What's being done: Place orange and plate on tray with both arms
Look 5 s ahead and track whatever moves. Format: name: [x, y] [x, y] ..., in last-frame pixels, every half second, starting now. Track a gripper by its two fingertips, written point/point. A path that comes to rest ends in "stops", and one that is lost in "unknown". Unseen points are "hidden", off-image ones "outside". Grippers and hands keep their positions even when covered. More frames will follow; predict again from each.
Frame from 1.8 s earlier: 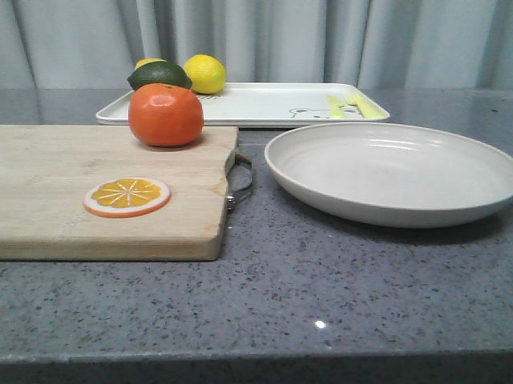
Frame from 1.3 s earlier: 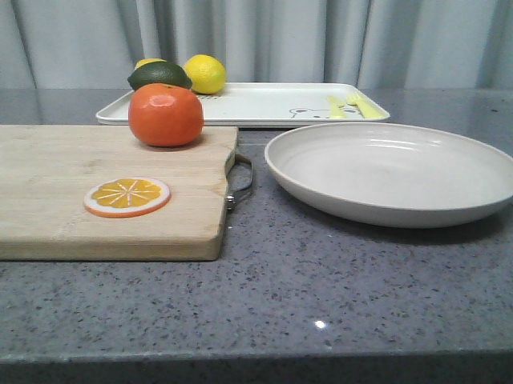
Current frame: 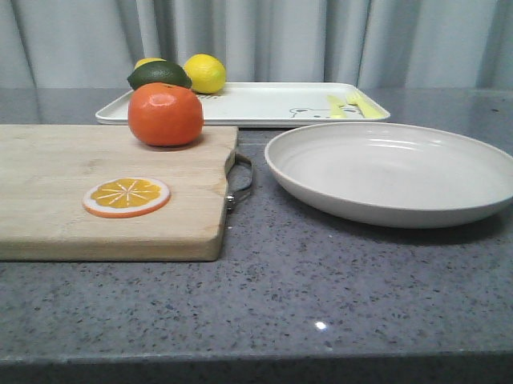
whole orange: [166, 114] [166, 114] [166, 114] [166, 114] [166, 114] [166, 114] [166, 114] [167, 115] [183, 107] [251, 83] [318, 117]
robot's left gripper: outside outside outside outside outside [124, 39]/[181, 24] [154, 79]/[209, 67] [152, 102]/[205, 95] [157, 107]/[198, 102] [261, 68]/[309, 61] [366, 137]/[424, 136]

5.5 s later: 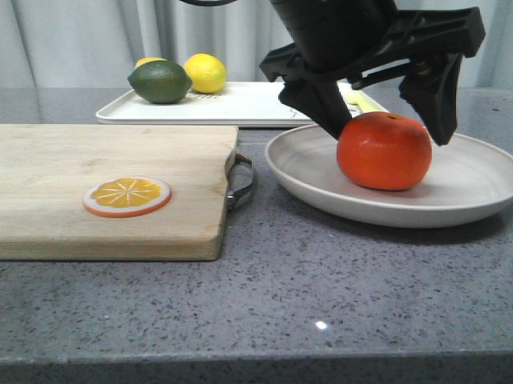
whole orange: [385, 151] [385, 151] [385, 151] [385, 151] [385, 151] [389, 151] [392, 150] [386, 150] [332, 93] [273, 61] [248, 65]
round white plate: [393, 174] [393, 174] [393, 174] [393, 174] [393, 174] [396, 173] [398, 173] [391, 174] [354, 107] [288, 76] [260, 77]
robot's left gripper: [364, 133]/[436, 131] [345, 68]/[404, 58] outside [95, 0]/outside outside outside stops
robot's right gripper: outside outside outside outside outside [494, 121]/outside [484, 168]/[511, 172] [486, 162]/[494, 164] [450, 91]/[454, 92] [366, 65]/[369, 66] [330, 76]/[333, 78]

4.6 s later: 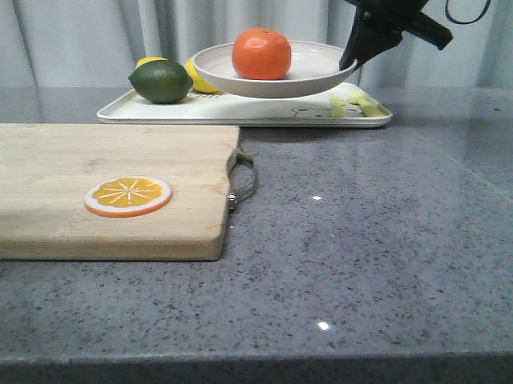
whole orange: [261, 55] [245, 68] [247, 81] [246, 85] stops
round white plate: [275, 70] [256, 79] [257, 90] [259, 95] stops
robot's right gripper: [355, 67]/[358, 68] [329, 82]/[331, 83] [328, 94]/[330, 95] [324, 97]/[333, 101] [340, 79]/[351, 84] [376, 70]/[376, 70] [420, 14]/[420, 14] outside outside outside outside

